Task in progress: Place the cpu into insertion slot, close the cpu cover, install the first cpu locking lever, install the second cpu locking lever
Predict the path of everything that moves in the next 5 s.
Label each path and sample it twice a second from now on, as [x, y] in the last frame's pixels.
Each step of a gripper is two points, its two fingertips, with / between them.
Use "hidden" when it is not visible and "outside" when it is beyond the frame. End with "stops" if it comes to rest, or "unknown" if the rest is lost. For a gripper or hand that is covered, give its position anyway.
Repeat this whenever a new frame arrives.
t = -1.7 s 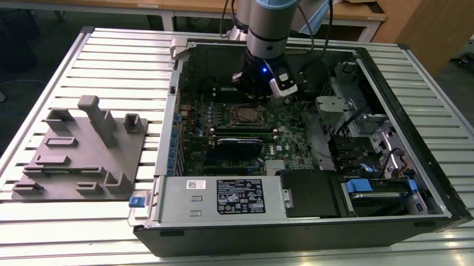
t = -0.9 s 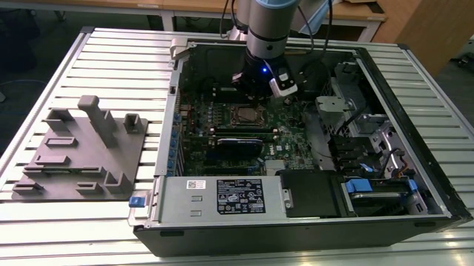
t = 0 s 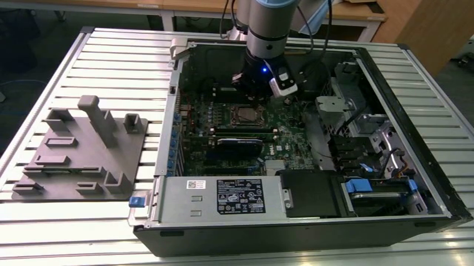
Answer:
metal cpu locking lever: [260, 116] [260, 116] [260, 116] [260, 116] [260, 116] [256, 117] [248, 118] stops

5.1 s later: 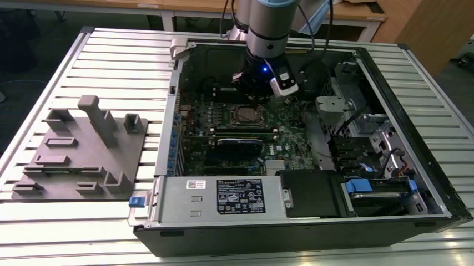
gripper: [254, 109]/[254, 109] [254, 109]/[254, 109] [254, 109]/[254, 109] [255, 105]/[254, 105] [255, 106]/[255, 106] [255, 108]/[255, 108] [255, 110]/[255, 110] [256, 115]/[256, 115] stops

